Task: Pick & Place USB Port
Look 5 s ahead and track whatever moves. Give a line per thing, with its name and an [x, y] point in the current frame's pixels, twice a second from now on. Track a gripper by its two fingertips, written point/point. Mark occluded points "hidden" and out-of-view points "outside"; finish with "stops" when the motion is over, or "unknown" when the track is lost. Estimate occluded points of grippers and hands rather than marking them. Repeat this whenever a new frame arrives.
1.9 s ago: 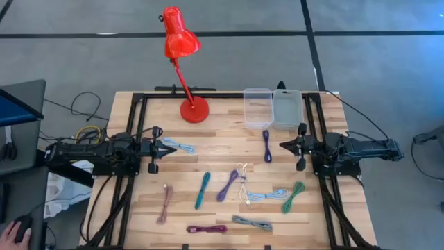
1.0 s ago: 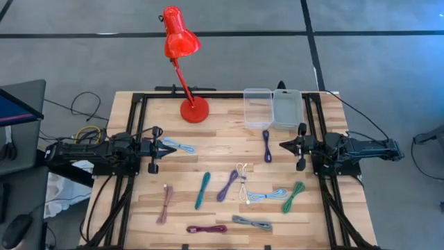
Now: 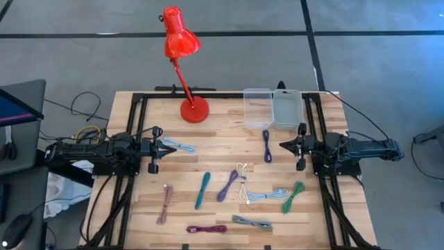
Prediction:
robot's left gripper: [177, 150]/[177, 150] [176, 148]/[176, 148] [176, 138]/[176, 138] [176, 138]/[176, 138] [175, 140]/[175, 140] [180, 136]/[180, 136] [193, 133]/[193, 133] stops
robot's right gripper: [279, 144]/[279, 144] [280, 141]/[280, 141] [281, 135]/[281, 135] [281, 135]/[281, 135] [281, 138]/[281, 138] [287, 132]/[287, 132] [278, 129]/[278, 129] [276, 135]/[276, 135] [275, 145]/[276, 143] [268, 148]/[271, 145] [265, 150]/[268, 148]

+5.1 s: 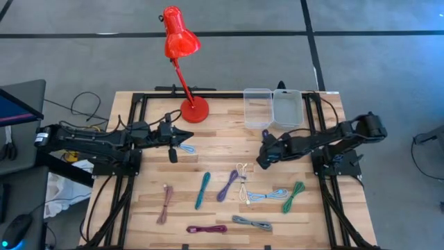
navy blue coiled cable: [267, 147] [265, 145] [262, 144] [274, 126] [287, 111] [290, 106] [291, 107] [290, 108] [288, 113] [286, 116] [284, 119]
robot's right gripper: [265, 150]/[268, 148] [264, 150]/[265, 149] [262, 150]/[262, 149] [278, 131]/[278, 130] [289, 116]/[289, 116] [291, 110]/[291, 110] [289, 111]/[289, 111] [288, 113]/[288, 113] [287, 113]/[288, 113] [286, 113]/[288, 112] [278, 126]/[280, 124]

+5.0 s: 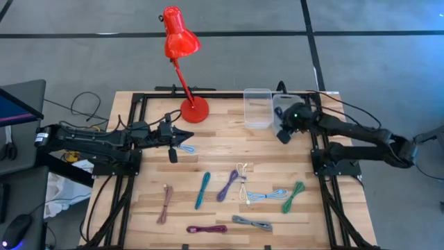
robot's right gripper: [278, 126]/[280, 124] [275, 121]/[276, 118] [278, 147]/[279, 144] [284, 170]/[284, 166] [296, 188]/[295, 185] [302, 193]/[301, 190] [296, 192]/[291, 184] [298, 196]/[292, 185] [301, 194]/[296, 184] [298, 193]/[294, 186] [297, 190]/[297, 190]

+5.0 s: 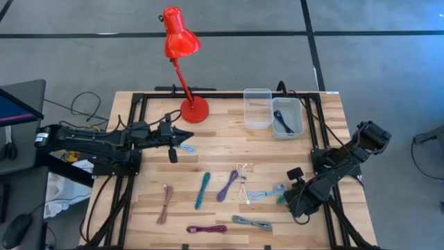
green coiled cable: [291, 194] [292, 187] [294, 163] [296, 138] [297, 124] [296, 115] [292, 111] [287, 115] [286, 118] stops
robot's right gripper: [297, 190]/[297, 190] [299, 185]/[299, 185] [295, 161]/[295, 161] [299, 139]/[299, 139] [298, 127]/[298, 127] [295, 121]/[295, 121] [291, 115]/[291, 115] [287, 118]/[287, 118] [284, 119]/[287, 117] [274, 120]/[277, 117] [270, 146]/[271, 142]

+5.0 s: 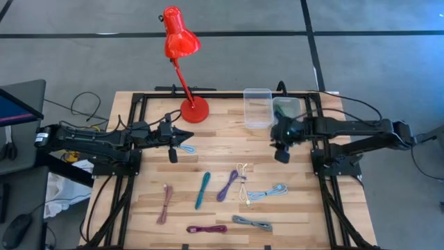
robot's right gripper: [270, 146]/[271, 142] [272, 166]/[272, 161] [271, 172]/[270, 166] [269, 167]/[269, 161] [271, 132]/[273, 128] [278, 118]/[283, 113] [281, 120]/[285, 117] [283, 120]/[288, 116] [285, 116]/[289, 113] [289, 112]/[293, 109] [286, 117]/[290, 113]

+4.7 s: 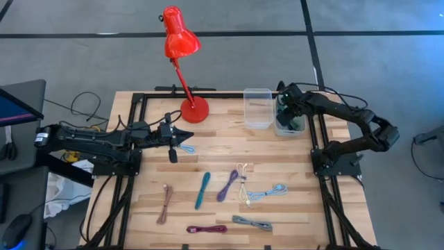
green coiled cable: [288, 116] [288, 116] [288, 115] [287, 104] [274, 103] [262, 106] [260, 108] stops
robot's right gripper: [287, 112]/[290, 109] [286, 119]/[290, 115] [288, 116]/[288, 116] [290, 105]/[290, 105] [274, 105]/[274, 105] [261, 108]/[261, 108] [258, 108]/[258, 108] [257, 108]/[258, 106] [256, 117]/[257, 113] [255, 144]/[254, 141] [272, 168]/[271, 165]

